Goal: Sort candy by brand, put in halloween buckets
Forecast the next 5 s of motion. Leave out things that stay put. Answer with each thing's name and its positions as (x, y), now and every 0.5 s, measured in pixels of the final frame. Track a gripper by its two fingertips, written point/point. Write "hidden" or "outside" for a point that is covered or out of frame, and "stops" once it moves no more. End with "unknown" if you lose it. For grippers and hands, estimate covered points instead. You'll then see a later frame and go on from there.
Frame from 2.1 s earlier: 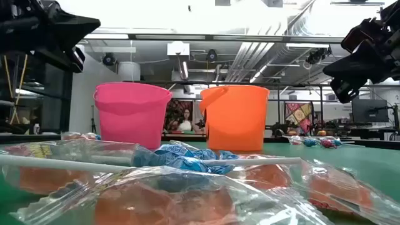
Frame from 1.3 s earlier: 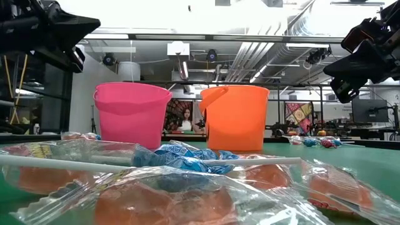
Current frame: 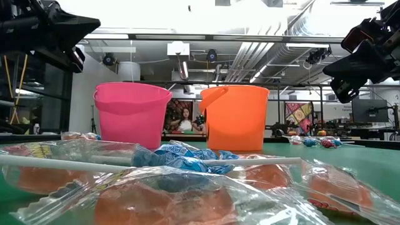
red candy in clear wrapper: (295, 140) (295, 140) (295, 140) (295, 140) (295, 140) (295, 140) (294, 141) (290, 134) (261, 88) (242, 77) hidden
robot's right gripper: (325, 72)/(325, 72) (325, 72)/(325, 72) (314, 15)/(314, 15) (294, 61)/(294, 61) (285, 114)/(300, 116) (285, 135)/(300, 137) (289, 140)/(298, 141) (291, 137)/(291, 137) (256, 90)/(256, 90) (238, 70)/(238, 70) (233, 79)/(239, 88)

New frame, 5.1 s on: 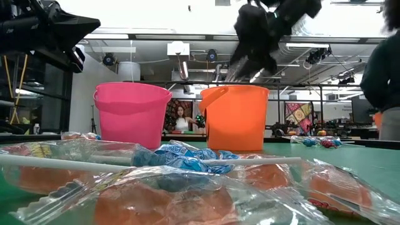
green candy in clear wrapper: hidden hidden hidden hidden hidden hidden (123, 39) (116, 62) hidden hidden hidden
robot's left gripper: (100, 23)/(100, 23) (104, 18)/(104, 18) (115, 66)/(120, 62) (111, 121)/(122, 119) (115, 138)/(126, 137) (120, 131)/(120, 131) (136, 51)/(136, 51) (122, 62)/(123, 62) (130, 76)/(132, 68) (110, 15)/outside (111, 17)/outside
robot's right gripper: (227, 66)/(234, 78) (215, 7)/(222, 19) (219, 20)/(227, 30) (227, 32)/(237, 41) (227, 32)/(236, 40) (227, 32)/(236, 40) (232, 26)/(241, 33) (226, 13)/(234, 25) outside/(228, 10) outside (164, 94)/(194, 115)

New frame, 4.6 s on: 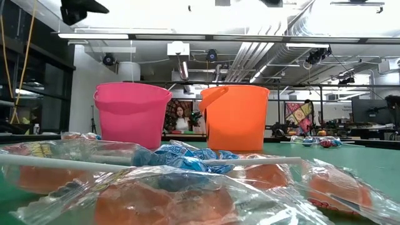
teal candy in clear wrapper: (180, 149) (180, 149) (164, 151) (161, 139) (179, 115) (201, 92) (223, 69) (225, 49) (235, 60) hidden hidden
robot's left gripper: (109, 12)/outside (111, 17)/outside (111, 17)/outside (111, 17)/outside (112, 12)/outside (115, 5)/outside (134, 12)/outside (146, 36)/(150, 27) (137, 40)/(141, 31) (125, 51)/(127, 44) (119, 54)/(123, 45)
robot's right gripper: outside (172, 121)/(202, 130) (145, 148)/(184, 151) (149, 167)/(164, 167) (229, 39)/(230, 39) (237, 86)/(237, 86) (230, 65)/(230, 65) (222, 47)/(222, 47) (239, 58)/(239, 58) (237, 83)/(237, 84) (245, 72)/(251, 77)

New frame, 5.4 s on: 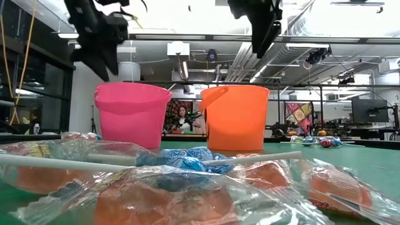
pink bucket: (132, 115) (132, 115) (143, 98) (169, 70) (217, 53) (241, 54) (238, 69) (234, 84) (233, 97) (234, 105) (234, 105)
robot's left gripper: (107, 81)/(116, 76) (106, 96)/(115, 93) (112, 93)/(112, 93) (160, 35)/(160, 35) (207, 31)/(207, 31) (229, 13)/(229, 13) outside outside (211, 5)/(211, 5) (196, 23)/(196, 23) (180, 46)/(181, 44)
robot's right gripper: (255, 54)/(260, 59) (263, 39)/(269, 45) (267, 29)/(273, 35) (272, 17)/(279, 24) (279, 14)/(287, 19) (281, 16)/(290, 19) (281, 16)/(290, 19) (280, 19)/(288, 20) (282, 26)/(289, 28) (278, 30)/(283, 36) (257, 68)/(265, 74)

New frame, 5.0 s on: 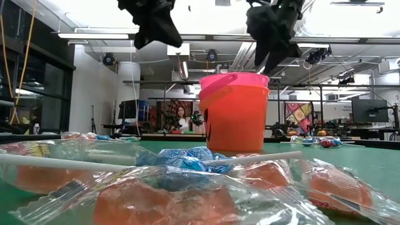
pink bucket: (234, 105) (234, 105) (234, 105) (235, 102) (227, 75) (216, 41) (229, 40) (234, 20) (223, 18) (198, 27) (154, 49)
orange bucket: (234, 118) (234, 118) (234, 118) (236, 117) (232, 117) (224, 116) stops
robot's left gripper: (180, 46)/(181, 44) (175, 51)/(180, 42) (175, 51)/(180, 42) (174, 52)/(179, 44) (172, 54)/(177, 45) (165, 33)/(169, 25) (157, 16)/(160, 9) (159, 21)/(163, 16) (160, 19)/(164, 15) (153, 22)/(156, 16) outside
robot's right gripper: (257, 68)/(265, 74) (249, 84)/(257, 88) (252, 87)/(255, 89) (250, 84)/(251, 85) (240, 64)/(240, 64) (232, 30)/(232, 30) (241, 14)/(241, 14) outside outside (215, 11)/(215, 11) (182, 45)/(182, 45)

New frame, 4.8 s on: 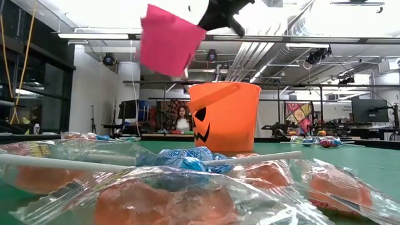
pink bucket: (171, 42) (129, 59) (129, 80) (128, 93) (127, 105) (128, 113) stops
pinkish-red candy in clear wrapper: (89, 136) (89, 136) (89, 136) (89, 136) (89, 136) (89, 136) (89, 135) (89, 135) hidden (212, 48) hidden
robot's left gripper: outside outside outside outside (112, 62)/(118, 59) (106, 106)/(112, 106) (91, 124)/(98, 125) (83, 134)/(87, 135) (109, 99)/(109, 99) (192, 45)/(192, 45) (218, 74)/(223, 68)
robot's right gripper: (197, 34)/(197, 34) (165, 54)/(165, 54) (164, 69)/(165, 71) (164, 62)/(171, 70) (216, 27)/(221, 34) (269, 21)/(275, 25) (271, 37)/(277, 40) (268, 46)/(275, 49) (271, 36)/(277, 41) (276, 24)/(282, 29) (276, 25)/(283, 30)

